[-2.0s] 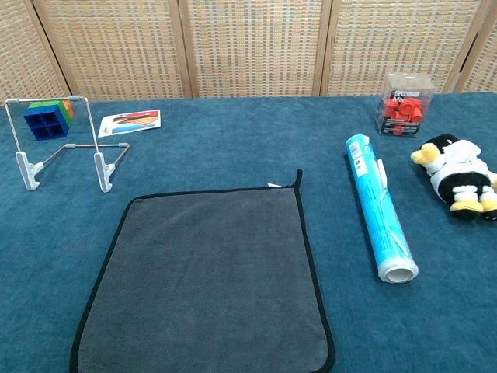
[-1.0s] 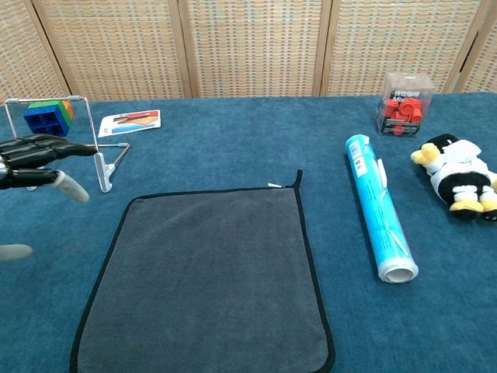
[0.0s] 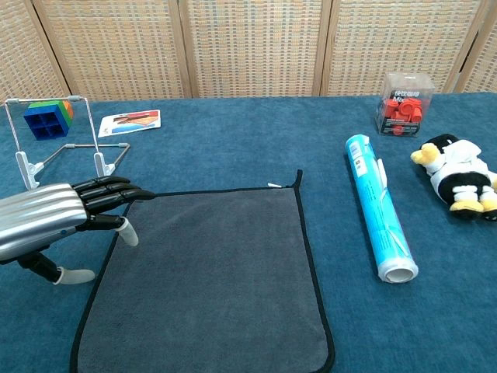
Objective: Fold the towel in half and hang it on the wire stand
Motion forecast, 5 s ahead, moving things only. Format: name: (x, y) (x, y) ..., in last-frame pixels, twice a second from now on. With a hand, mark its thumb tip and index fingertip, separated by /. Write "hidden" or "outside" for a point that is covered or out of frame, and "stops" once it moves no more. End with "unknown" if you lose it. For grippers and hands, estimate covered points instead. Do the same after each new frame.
blue and grey towel: (208, 281) (208, 281) (206, 281) (198, 281) (194, 280) (224, 280) (242, 280) (251, 281) (254, 282) (259, 283) (259, 282)
left robot hand: (93, 275)/(134, 244) (102, 277)/(142, 250) (111, 272)/(128, 262) (107, 267)/(115, 265) (109, 255)/(119, 253) (187, 246)/(196, 246) (248, 232)/(255, 232) (272, 237)/(294, 221) (264, 236)/(343, 163) (236, 212)/(301, 139) (200, 209)/(233, 172)

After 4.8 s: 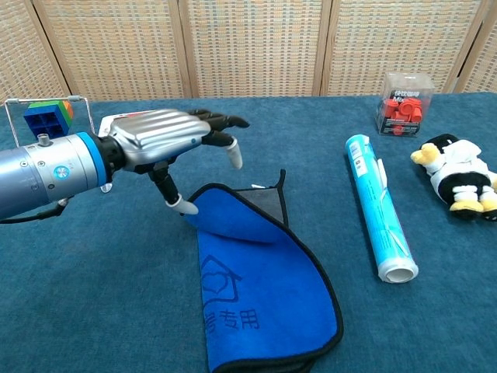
blue and grey towel: (259, 283) (259, 282) (260, 278) (260, 273) (261, 268) (261, 270) stops
left robot hand: (196, 211)/(238, 167) (205, 206)/(224, 180) (218, 195)/(227, 178) (231, 181)/(238, 168) (243, 169)/(250, 158) (247, 173)/(273, 129) (224, 186)/(245, 144) (211, 196)/(217, 173) (213, 200)/(217, 180) (215, 203)/(219, 180) (216, 204)/(219, 182)

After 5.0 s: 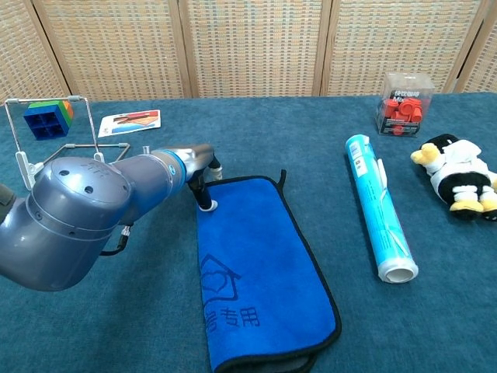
blue and grey towel: (261, 274) (261, 274) (261, 276) (264, 268) (255, 209) (222, 112) (164, 54) (90, 51) (55, 79) (55, 108) (54, 122)
left robot hand: (216, 204)/(219, 182) (218, 206)/(221, 183) (220, 206)/(218, 190) (229, 184)/(226, 171) (221, 121)/(217, 107) (189, 37)/(186, 30) outside outside outside outside outside

